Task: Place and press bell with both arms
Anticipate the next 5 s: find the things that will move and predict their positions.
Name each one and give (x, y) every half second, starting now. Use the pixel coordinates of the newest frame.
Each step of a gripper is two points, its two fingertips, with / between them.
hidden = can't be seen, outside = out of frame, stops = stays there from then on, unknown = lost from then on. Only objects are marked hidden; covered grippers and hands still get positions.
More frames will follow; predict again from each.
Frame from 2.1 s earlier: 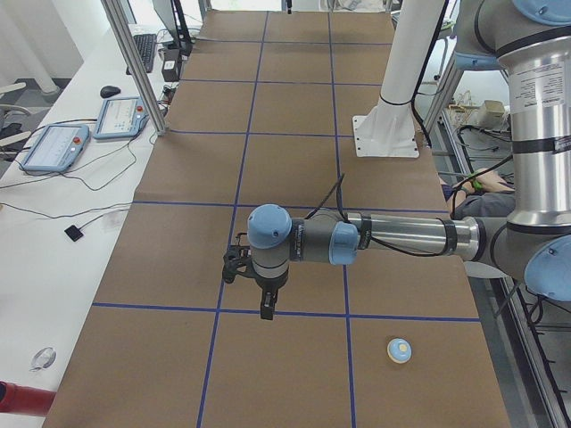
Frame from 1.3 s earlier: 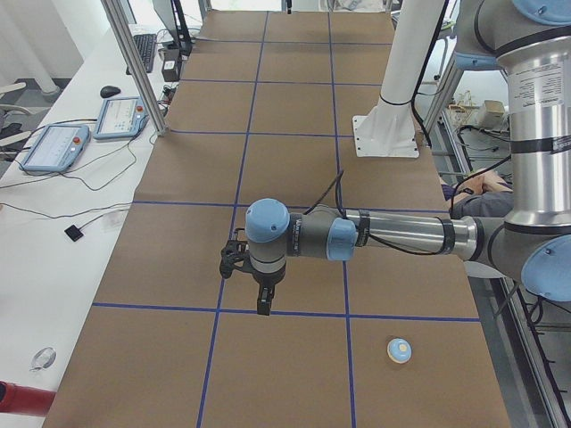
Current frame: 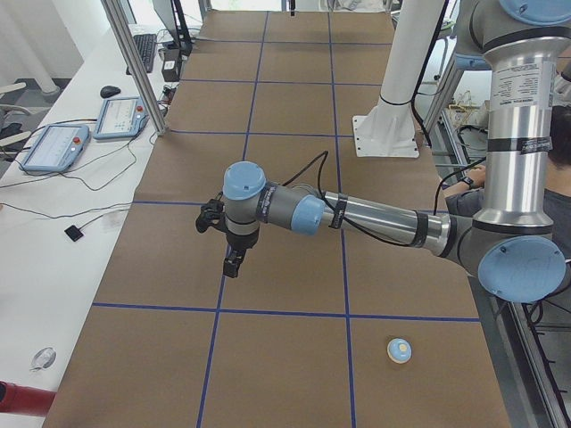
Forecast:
robot's left gripper: (235, 276)/(249, 249) (275, 298)/(283, 270) (320, 327)/(324, 297) (352, 343)/(354, 313) (369, 356)/(372, 326) (380, 368)/(384, 337) (384, 365)/(387, 334) (387, 364)/(391, 333) (390, 364)/(394, 333) (394, 364)/(399, 334) (398, 367)/(403, 337)
robot's right gripper: (297, 23)/(295, 17) (297, 23)/(295, 18) (298, 24)/(296, 18) (299, 24)/(297, 18) (300, 24)/(299, 19) (303, 25)/(301, 19) (304, 25)/(303, 20) stops

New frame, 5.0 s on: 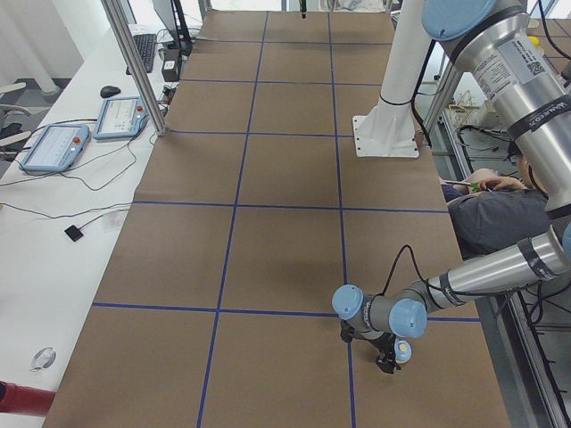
small blue bell: (399, 350) (399, 350) (399, 350) (399, 350) (399, 350) (398, 349) (398, 347) (397, 345) (394, 333) (381, 321) (352, 306)
robot's left gripper: (398, 367)/(403, 337) (397, 366)/(402, 336) (394, 364)/(400, 334) (394, 364)/(400, 335) (396, 365)/(401, 337) (397, 362)/(402, 341) (398, 362)/(401, 341) (394, 356)/(398, 335) (394, 343)/(398, 323) (381, 332)/(385, 312) (347, 315)/(351, 296)

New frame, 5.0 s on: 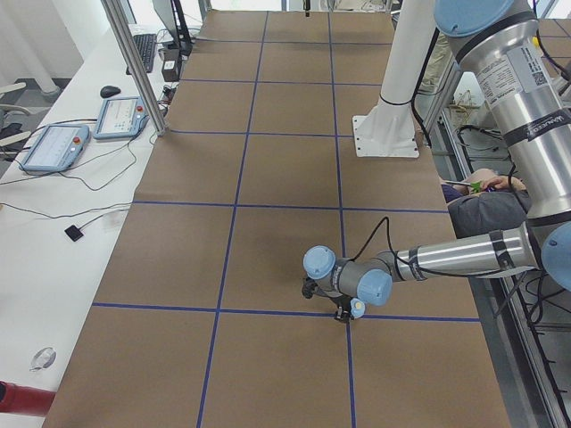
small blue bell: (354, 308) (309, 276) (279, 240) (271, 198) (263, 157) (266, 141) (274, 136) (281, 131) stops
robot's left gripper: (349, 317)/(354, 297) (305, 290)/(311, 272) (267, 253)/(274, 236) (246, 208)/(252, 193) (253, 166)/(256, 153) (271, 138)/(272, 128) (281, 139)/(282, 129) (280, 138)/(281, 128) (280, 137)/(281, 124) (277, 132)/(279, 118) (253, 122)/(255, 106)

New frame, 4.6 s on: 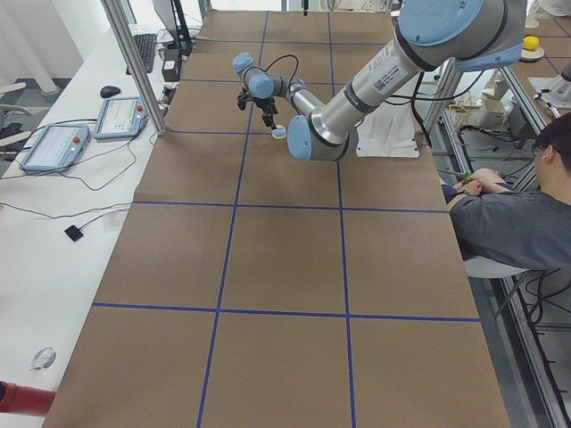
robot's left gripper: (275, 130)/(277, 116) (249, 122)/(251, 107) (236, 153)/(242, 135) (230, 211)/(241, 191) (227, 277)/(242, 253) (244, 334)/(253, 300) (256, 345)/(264, 310) (262, 348)/(269, 313) (264, 348)/(271, 312) (267, 348)/(273, 313) (270, 349)/(277, 313)
robot's right gripper: (309, 23)/(308, 16) (305, 21)/(303, 14) (294, 14)/(291, 7) (281, 13)/(278, 8) (270, 24)/(268, 20) (266, 54)/(266, 49) (272, 83)/(274, 75) (269, 111)/(272, 101) (274, 119)/(274, 118) (276, 121)/(276, 121) (277, 126)/(277, 126)

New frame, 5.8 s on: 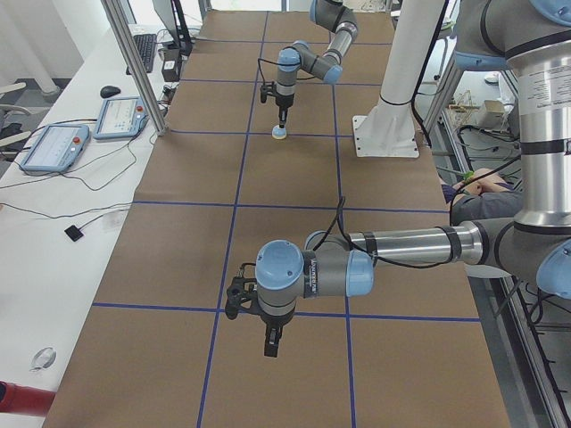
robot's left gripper: (272, 348)/(279, 312) (272, 348)/(279, 312) (270, 345)/(276, 310) (265, 338)/(273, 305) (254, 323)/(265, 291) (250, 317)/(262, 286) (252, 320)/(263, 289) (254, 323)/(265, 292) (254, 323)/(266, 291) (258, 325)/(268, 293) (260, 326)/(270, 294)
robot's right gripper: (277, 126)/(277, 126) (273, 115)/(273, 115) (260, 96)/(261, 90) (253, 65)/(253, 56) (263, 38)/(261, 31) (283, 18)/(281, 11) (296, 16)/(296, 8) stops

